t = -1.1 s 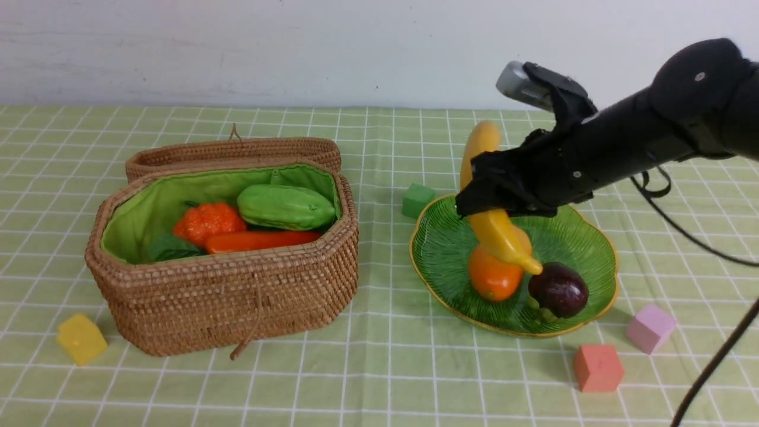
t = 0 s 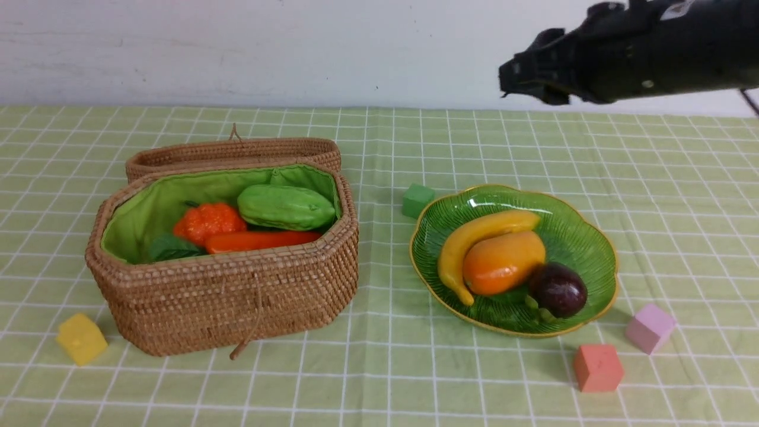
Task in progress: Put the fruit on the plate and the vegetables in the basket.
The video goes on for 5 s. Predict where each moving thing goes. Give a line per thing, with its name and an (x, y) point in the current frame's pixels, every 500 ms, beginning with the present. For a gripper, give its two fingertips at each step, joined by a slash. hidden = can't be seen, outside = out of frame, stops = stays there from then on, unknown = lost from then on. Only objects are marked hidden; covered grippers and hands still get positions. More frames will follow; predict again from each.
robot's right gripper: (505, 80)/(529, 77) outside outside outside outside outside outside stops

